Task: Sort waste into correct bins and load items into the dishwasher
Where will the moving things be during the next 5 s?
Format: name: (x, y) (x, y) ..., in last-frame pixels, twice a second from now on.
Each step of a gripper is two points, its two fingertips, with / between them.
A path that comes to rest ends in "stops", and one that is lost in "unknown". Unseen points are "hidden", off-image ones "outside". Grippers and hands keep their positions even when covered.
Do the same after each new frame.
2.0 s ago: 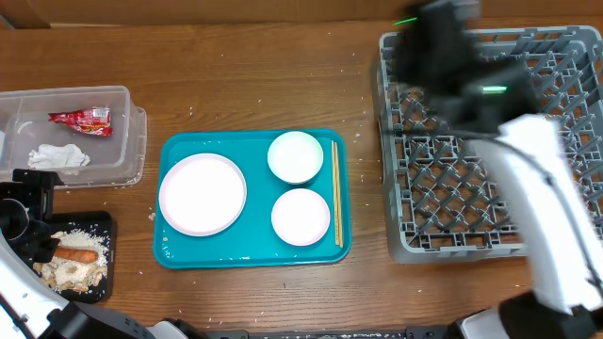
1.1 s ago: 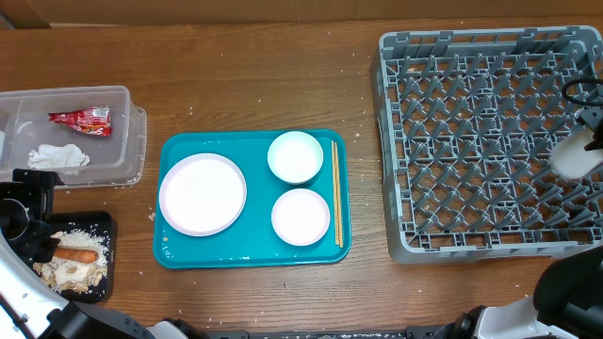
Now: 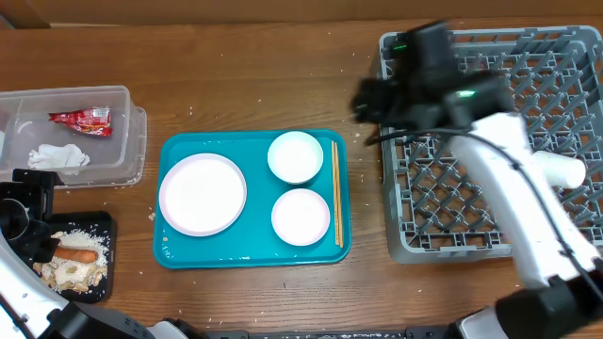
white bowl: (295, 157) (295, 157) (295, 156) (295, 154) (367, 101) (473, 64) (513, 69) (516, 86) (519, 103) stops
robot's right gripper: (346, 110)/(378, 112) (259, 175)/(287, 164) (266, 173)/(289, 163) (279, 168)/(281, 167) (321, 95)/(321, 95) (498, 42)/(498, 42) (516, 55)/(516, 55) (532, 65)/(532, 69) (593, 70)/(596, 86) outside outside

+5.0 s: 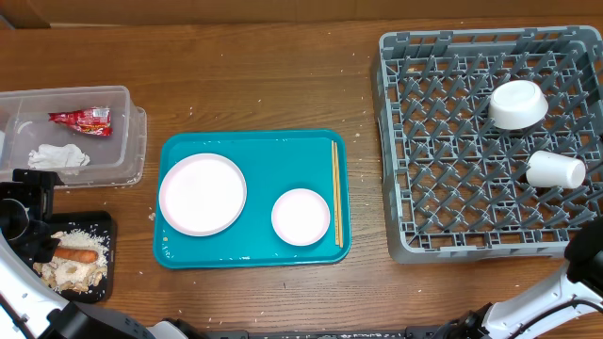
white cup: (556, 170) (550, 168) (545, 166) hidden hidden (543, 165) stops
pink bowl: (301, 217) (301, 217) (301, 217) (301, 217) (301, 217) (301, 217) (302, 217) (314, 195) (385, 102) (459, 64) (455, 76)
robot's right gripper: outside (578, 166)/(578, 166) (563, 145)/(563, 145) (442, 98)/(470, 110) (290, 175)/(339, 173) (251, 223)/(291, 217) (273, 222)/(282, 220) (284, 211)/(284, 211) (397, 64)/(397, 64) (457, 54)/(457, 54) (456, 67)/(456, 67)

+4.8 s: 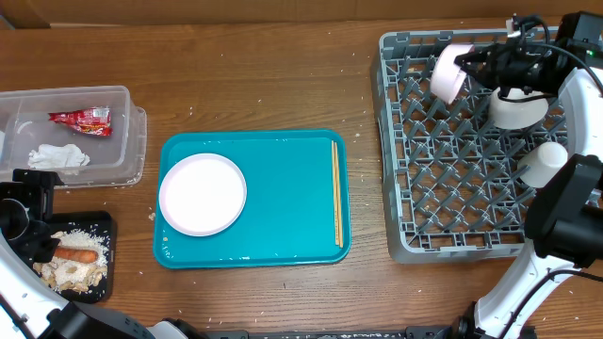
pink bowl: (451, 73) (461, 80) (465, 94) (468, 105) stops
wooden chopstick: (334, 193) (334, 193) (334, 193) (334, 193) (334, 193) (334, 193) (334, 193) (334, 193) (326, 192) stops
robot's right gripper: (455, 60)/(455, 60) (466, 70)/(466, 71) (509, 75)/(523, 102) (433, 90)/(470, 108) (309, 172)/(341, 171) (311, 197)/(341, 196) (312, 200)/(341, 199) (307, 197)/(340, 192) (309, 210)/(339, 205) (307, 196)/(336, 191) (298, 188)/(327, 184)

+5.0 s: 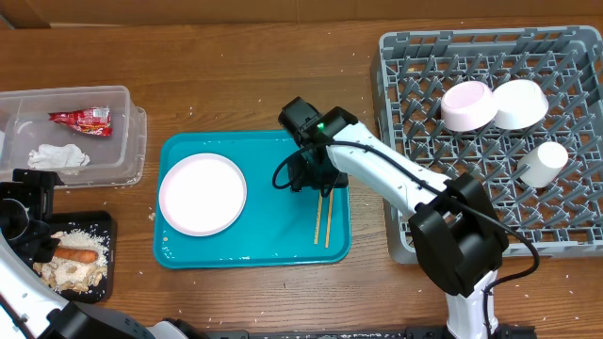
wooden chopstick: (321, 192) (322, 192) (322, 192) (350, 167) (388, 133) (425, 99) hidden hidden hidden hidden hidden
robot's right gripper: (299, 188)/(327, 184) (299, 193)/(326, 190) (302, 190)/(328, 189) (312, 192)/(321, 192) (328, 183)/(328, 183) (431, 90)/(431, 90) (418, 101)/(419, 101) (410, 116)/(425, 116) (343, 137)/(367, 138) (318, 199)/(340, 199) (328, 211)/(334, 211)

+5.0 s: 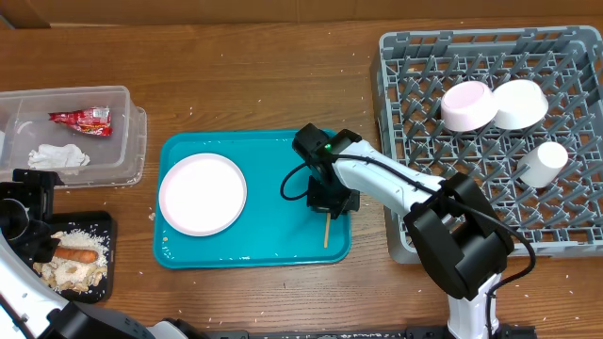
wooden chopstick: (331, 195) (354, 136) (419, 64) (402, 117) stops
pink plate: (203, 194) (203, 194) (203, 194) (203, 194) (203, 194) (203, 194) (206, 195) (231, 196) (283, 174) (378, 117) (472, 55)
robot's right gripper: (329, 211)/(332, 211) (355, 144)/(355, 144) (415, 91)/(417, 91) (402, 124)/(423, 123) (278, 136)/(320, 125) (237, 209)/(272, 202) (242, 214)/(270, 210) (276, 209)/(300, 208) (304, 199)/(305, 199) (442, 106)/(442, 106) (527, 62)/(527, 62)

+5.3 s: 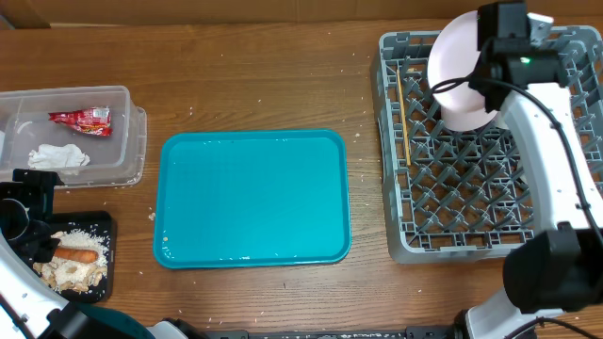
pink plate: (468, 62) (445, 70) (444, 77) (439, 82) stops
robot's right gripper: (513, 79)/(513, 79) (491, 81)/(491, 81) (493, 81)/(494, 81) (461, 86)/(479, 87) (460, 92)/(488, 100) (463, 208)/(524, 224) (456, 209)/(515, 224) (458, 195)/(515, 210) (420, 188)/(462, 180) (428, 192)/(471, 182) (443, 189)/(488, 190)

